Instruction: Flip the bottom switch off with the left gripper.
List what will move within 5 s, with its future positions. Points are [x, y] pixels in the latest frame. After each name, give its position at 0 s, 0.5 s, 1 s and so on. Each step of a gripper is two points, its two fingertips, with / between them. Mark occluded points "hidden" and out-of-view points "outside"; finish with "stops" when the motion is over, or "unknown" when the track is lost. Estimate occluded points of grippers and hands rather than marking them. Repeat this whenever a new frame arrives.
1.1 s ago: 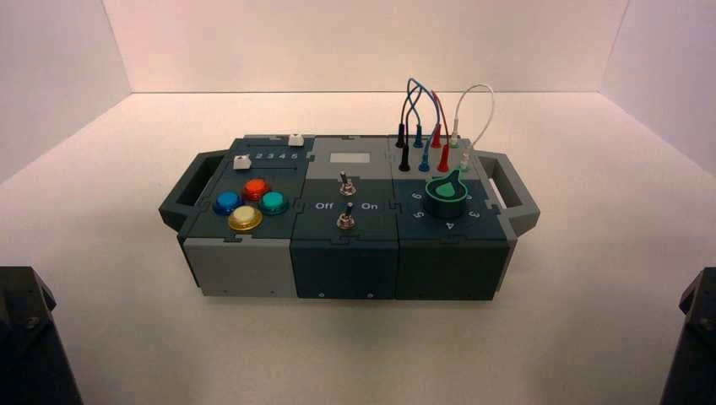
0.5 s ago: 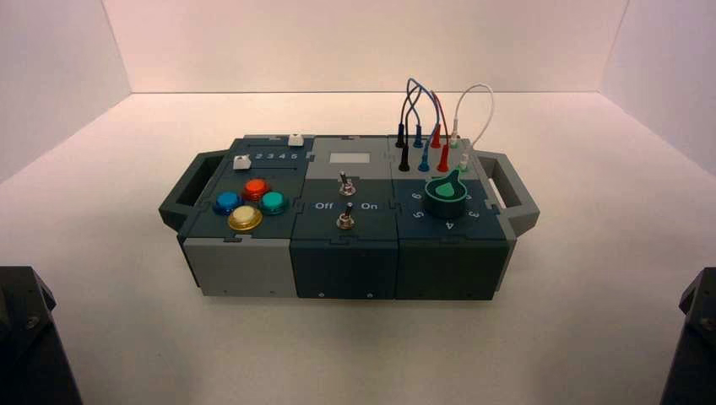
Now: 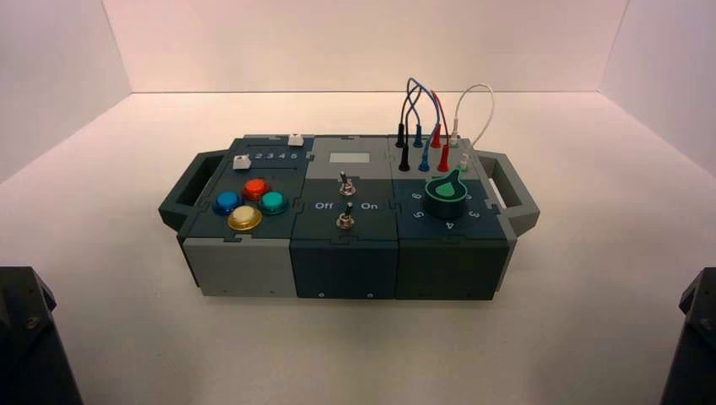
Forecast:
robot's left gripper: outside outside outside [252, 30]/[253, 30] [311, 75]/[312, 74] [352, 94]/[353, 94] [374, 111]/[375, 111] [371, 116]/[372, 116] [366, 128]/[367, 128] [385, 169]/[386, 169] [398, 194]/[399, 194]
robot's right gripper: outside [618, 11]/[619, 11] [556, 92]/[557, 92] [530, 139]/[531, 139] [493, 162]/[495, 162] [492, 174]/[494, 174] [491, 174]/[493, 174] [504, 183]/[504, 183] stops

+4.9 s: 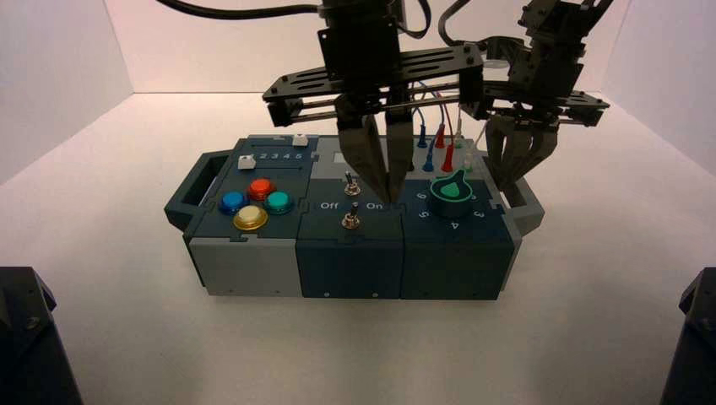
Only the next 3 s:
robot's left gripper: [399, 193]/[400, 193] [385, 200]/[386, 200] [375, 203]/[376, 203] [371, 203]/[372, 203] [369, 203]/[370, 203] [354, 205]/[354, 205] [346, 179]/[347, 179]

